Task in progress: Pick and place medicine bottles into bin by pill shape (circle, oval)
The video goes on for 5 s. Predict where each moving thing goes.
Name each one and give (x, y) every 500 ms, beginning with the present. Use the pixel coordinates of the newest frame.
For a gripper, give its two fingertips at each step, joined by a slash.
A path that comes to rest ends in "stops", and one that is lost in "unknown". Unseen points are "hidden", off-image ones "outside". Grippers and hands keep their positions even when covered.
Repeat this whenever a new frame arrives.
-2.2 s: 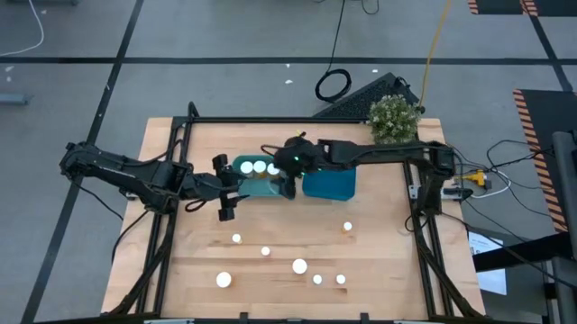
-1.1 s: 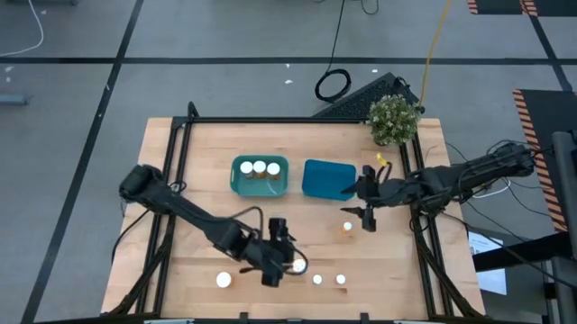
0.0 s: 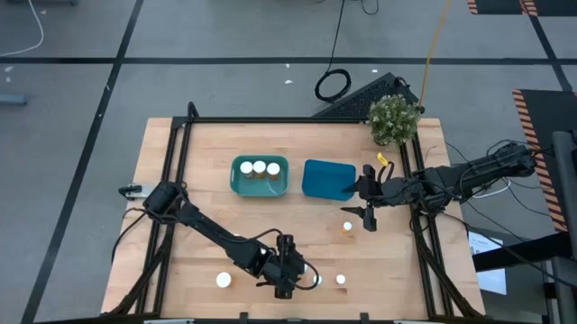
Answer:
large white-capped pill bottle: hidden hidden hidden (277, 201) hidden hidden hidden hidden hidden (273, 184) (273, 184)
robot's left gripper: (300, 255)/(300, 276) (301, 257)/(301, 271) (293, 238)/(293, 253) (275, 191)/(277, 205) (273, 173)/(277, 186) (273, 174)/(277, 186) (271, 174)/(276, 187) (271, 175)/(276, 187) (272, 173)/(277, 189) (260, 189)/(264, 207) (242, 235)/(242, 255)

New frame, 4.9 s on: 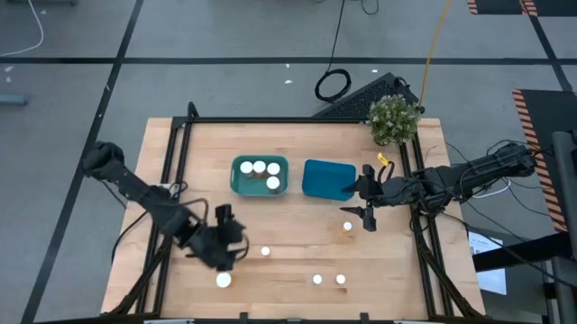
robot's left gripper: (246, 228)/(246, 248) (232, 250)/(231, 271) (228, 262)/(227, 283) (225, 270)/(225, 290) (224, 268)/(224, 290) (224, 266)/(225, 289) (225, 267)/(225, 287) (226, 268)/(227, 282) (242, 255)/(240, 269) (256, 223)/(253, 237) (257, 179)/(256, 192)

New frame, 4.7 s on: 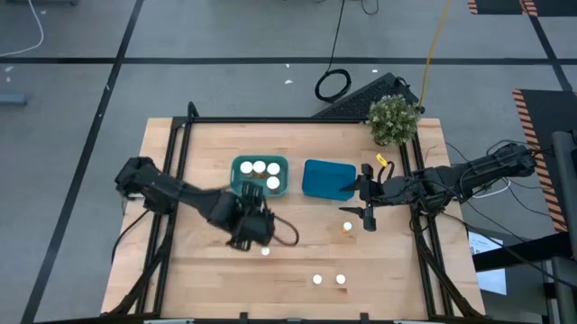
robot's left gripper: (258, 205)/(254, 220) (256, 169)/(256, 183) (255, 171)/(255, 185) (252, 174)/(253, 187) (253, 174)/(255, 188) (254, 168)/(256, 186) (243, 165)/(246, 180) (235, 172)/(237, 187) stops
robot's right gripper: (340, 207)/(340, 191) (340, 208)/(340, 191) (340, 208)/(340, 191) (340, 208)/(340, 191) (340, 208)/(340, 191) (333, 209)/(334, 193) (301, 218)/(303, 202) (265, 225)/(267, 209) (242, 234)/(244, 218) (237, 241)/(239, 224) (235, 244)/(236, 227)

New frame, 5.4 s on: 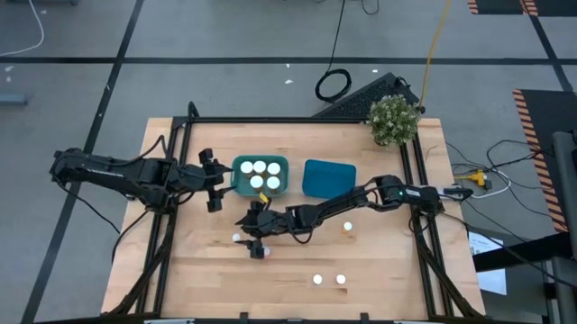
small white-capped pill bottle: (237, 239) (237, 239) (237, 239) (237, 239) hidden hidden hidden hidden hidden (260, 230) (267, 228)
robot's left gripper: (234, 171)/(237, 186) (234, 171)/(237, 186) (232, 197)/(232, 213) (233, 235)/(230, 251) (238, 229)/(237, 247) (237, 232)/(236, 244) (239, 235)/(239, 242) (244, 235)/(243, 243) (262, 223)/(261, 231) (264, 220)/(263, 228) (264, 216)/(263, 232)
robot's right gripper: (236, 241)/(237, 225) (237, 243)/(237, 228) (237, 244)/(236, 230) (259, 251)/(256, 235) (277, 265)/(272, 249) (280, 266)/(275, 250) (278, 266)/(273, 250) (271, 256)/(269, 240) (262, 238)/(263, 222) (259, 231)/(261, 221) (266, 228)/(266, 221)

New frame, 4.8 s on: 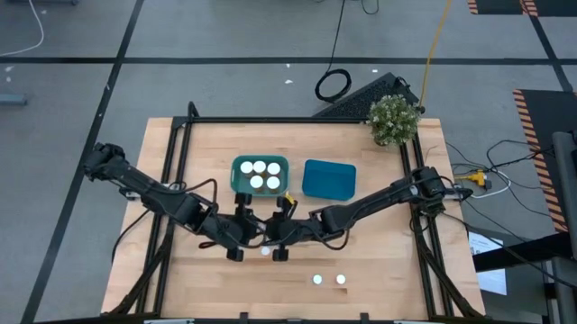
small white-capped pill bottle: (260, 230) (283, 223) (308, 212) (307, 204) (307, 201) (307, 202) (306, 199) (304, 197) (304, 197) (304, 198) (309, 196)
robot's left gripper: (263, 222)/(262, 232) (267, 204)/(268, 226) (288, 197)/(290, 215) (300, 194)/(302, 208) (308, 196)/(309, 208) (308, 199)/(309, 206) (306, 196)/(306, 203) (303, 194)/(304, 200) (302, 195)/(303, 201) (302, 194)/(303, 202) (288, 183)/(292, 202)
robot's right gripper: (261, 229)/(262, 222) (282, 227)/(283, 221) (302, 217)/(302, 210) (300, 209)/(301, 202) (299, 206)/(300, 199) (299, 206)/(300, 199) (310, 212)/(313, 195) (304, 205)/(306, 189) (301, 203)/(303, 192) (301, 202)/(302, 194) (305, 200)/(306, 192)

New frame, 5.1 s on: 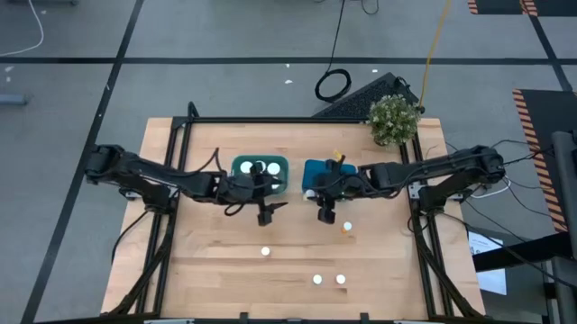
small white-capped pill bottle: (310, 195) (325, 176) (336, 174) (344, 174) stops
robot's left gripper: (284, 183)/(288, 203) (281, 187)/(284, 204) (280, 194)/(283, 212) stops
robot's right gripper: (308, 197)/(309, 189) (324, 175)/(326, 169) (334, 176)/(337, 171) (342, 174)/(345, 169) (342, 176)/(346, 170) (341, 175)/(347, 167) (343, 189)/(347, 180) (351, 225)/(352, 213) (348, 232)/(349, 220) stops

